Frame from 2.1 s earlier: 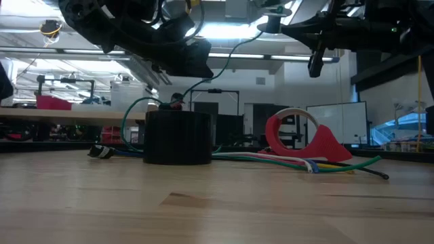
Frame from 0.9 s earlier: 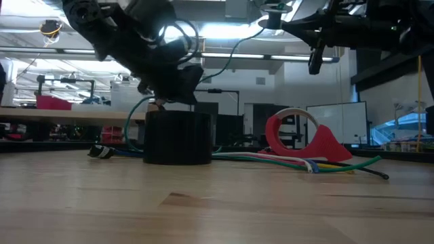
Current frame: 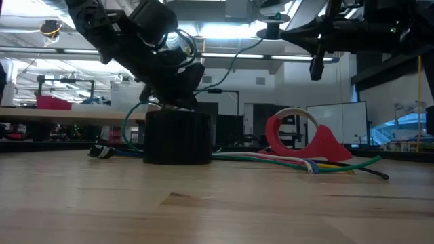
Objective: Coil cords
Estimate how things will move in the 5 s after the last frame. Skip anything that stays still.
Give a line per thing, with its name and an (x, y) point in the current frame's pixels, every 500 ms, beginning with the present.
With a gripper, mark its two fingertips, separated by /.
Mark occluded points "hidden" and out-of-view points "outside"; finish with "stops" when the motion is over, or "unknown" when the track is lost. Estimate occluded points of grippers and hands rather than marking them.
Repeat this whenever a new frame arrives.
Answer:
green cord: (186, 98) (190, 102) (194, 105) (194, 106) (191, 107) (190, 107) (190, 106) (187, 98) (194, 96) (186, 80) (174, 67)
gray cord spool: (273, 25) (272, 31) (271, 41) (271, 40) (272, 35) (272, 32) (273, 28) (271, 42) (258, 57) (258, 62) (258, 65)
robot's left gripper: (193, 108)/(197, 107) (201, 107)/(209, 103) (207, 96)/(214, 94) (195, 104)/(201, 105) (195, 104)/(201, 105) (194, 105)/(201, 105) (197, 105)/(198, 105) (215, 96)/(215, 96) (223, 98)/(223, 98) (193, 77)/(193, 77) (182, 65)/(182, 65)
robot's right gripper: (280, 37)/(280, 38) (280, 44)/(280, 45) (279, 50)/(279, 51) (279, 49)/(279, 50) (279, 45)/(279, 45) (280, 41)/(280, 42) (280, 38)/(280, 38) (278, 50)/(278, 51) (266, 64)/(266, 65) (266, 70)/(266, 71) (266, 71)/(266, 72)

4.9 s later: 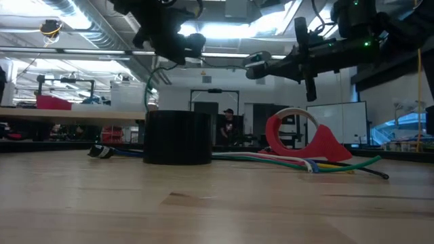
green cord: (176, 66) (163, 72) (170, 76) (176, 80) (179, 85) (184, 82) (192, 73) (201, 59) (203, 47) (202, 43) (198, 55)
gray cord spool: (258, 65) (258, 64) (261, 64) (265, 63) (256, 63) (250, 66) (246, 70) (243, 73) (238, 81) (235, 85) (233, 81)
robot's left gripper: (184, 64)/(184, 64) (166, 72)/(166, 72) (170, 78)/(170, 78) (191, 82)/(191, 82) (202, 82)/(202, 82) (225, 84)/(225, 84) (241, 71)/(241, 71) (269, 41)/(269, 41) (265, 40)/(265, 39) (250, 39)/(250, 39) (235, 60)/(235, 60)
robot's right gripper: (266, 72)/(266, 73) (267, 71)/(267, 72) (271, 75)/(271, 75) (273, 69)/(273, 70) (266, 59)/(266, 60) (256, 76)/(256, 76) (255, 77)/(255, 77) (251, 76)/(251, 77) (246, 87)/(246, 87) stops

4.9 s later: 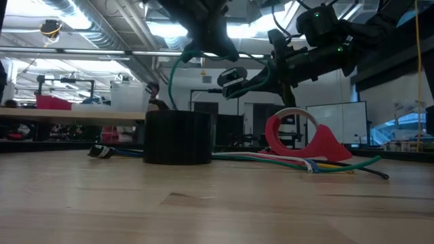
green cord: (201, 54) (186, 61) (186, 54) (194, 46) (199, 44) (203, 40) (210, 31) (211, 38) (213, 53) (222, 64) (228, 69)
gray cord spool: (233, 83) (231, 74) (230, 67) (230, 62) stops
robot's left gripper: (236, 59)/(236, 59) (214, 60)/(214, 60) (212, 57)/(212, 57) (225, 47)/(225, 47) (230, 43)/(230, 43) (231, 41)/(231, 41) (240, 26)/(240, 26) (246, 17)/(246, 17) (251, 21)/(251, 21) (260, 23)/(260, 23) (262, 11)/(262, 11)
robot's right gripper: (245, 88)/(245, 89) (245, 89)/(245, 89) (242, 76)/(242, 77) (240, 66)/(240, 66) (240, 67)/(240, 67) stops

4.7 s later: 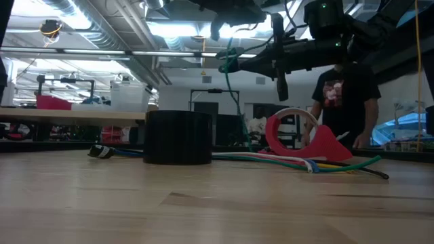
green cord: (227, 68) (228, 70) (219, 70) (195, 64) (170, 59) (163, 63) (170, 66) (178, 71) (181, 79) (186, 82) (185, 80)
gray cord spool: (230, 60) (230, 60) (231, 59) (234, 53) (236, 47) (243, 41) (247, 42) stops
robot's left gripper: (265, 20)/(265, 20) (258, 13)/(259, 13) (247, 27)/(247, 27) (213, 39)/(213, 39) (183, 59)/(183, 59) (177, 58)/(178, 58) (204, 70)/(204, 70) (198, 72)/(199, 72) (204, 76)/(205, 76) (201, 84)/(204, 85) (196, 86)/(197, 86)
robot's right gripper: (240, 67)/(240, 68) (240, 70)/(241, 70) (240, 69)/(240, 70) (241, 69)/(241, 69) (243, 57)/(244, 57) (256, 43)/(256, 44) (256, 48)/(256, 49) (257, 48)/(257, 49) (257, 44)/(257, 44) stops

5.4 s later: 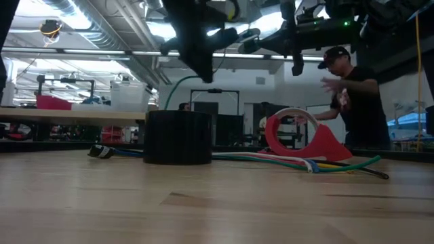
green cord: (191, 77) (202, 81) (217, 87) (223, 85) (228, 78) (229, 70) (215, 69) (194, 64) (178, 69) (170, 70) (169, 70)
gray cord spool: (248, 41) (248, 45) (245, 56) (241, 67) (240, 81) (241, 85) (241, 85) (239, 81) (237, 72) (235, 60) (236, 50)
robot's left gripper: (208, 82)/(208, 82) (232, 83)/(232, 83) (255, 86)/(255, 86) (272, 69)/(272, 69) (267, 60)/(267, 60) (263, 55)/(263, 55) (246, 62)/(246, 62) (224, 64)/(224, 64) (210, 70)/(211, 70) (199, 75)/(199, 75) (197, 75)/(197, 75)
robot's right gripper: (258, 45)/(258, 45) (259, 49)/(259, 49) (256, 57)/(256, 58) (251, 72)/(251, 73) (250, 83)/(251, 83) (251, 86)/(251, 87) (251, 86)/(251, 86) (249, 83)/(250, 83) (247, 74)/(247, 74) (246, 61)/(246, 62) (247, 51)/(247, 51)

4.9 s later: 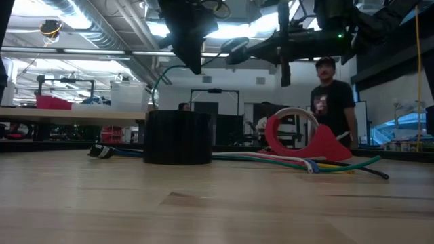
green cord: (169, 69) (168, 73) (168, 76) (168, 77) (167, 77) (181, 84) (206, 96) (221, 105) (225, 108) (240, 110) (255, 113)
gray cord spool: (236, 51) (237, 47) (237, 44) (238, 42) (238, 40) (239, 41) (240, 44) (240, 49) (238, 59) (237, 73) (237, 74)
robot's left gripper: (197, 75)/(197, 75) (189, 80)/(191, 80) (181, 81)/(183, 81) (169, 78)/(172, 80) (172, 76)/(172, 76) (180, 81)/(180, 81) (215, 99)/(215, 99) (227, 94)/(227, 94) (226, 96)/(226, 96) (239, 85)/(239, 85) (253, 93)/(253, 93)
robot's right gripper: (247, 51)/(247, 52) (247, 49)/(247, 49) (247, 48)/(247, 48) (247, 48)/(247, 49) (249, 45)/(249, 45) (250, 43)/(250, 44) (250, 48)/(250, 48) (250, 52)/(250, 52) (247, 59)/(248, 60) (245, 74)/(245, 74) (243, 75)/(244, 75)

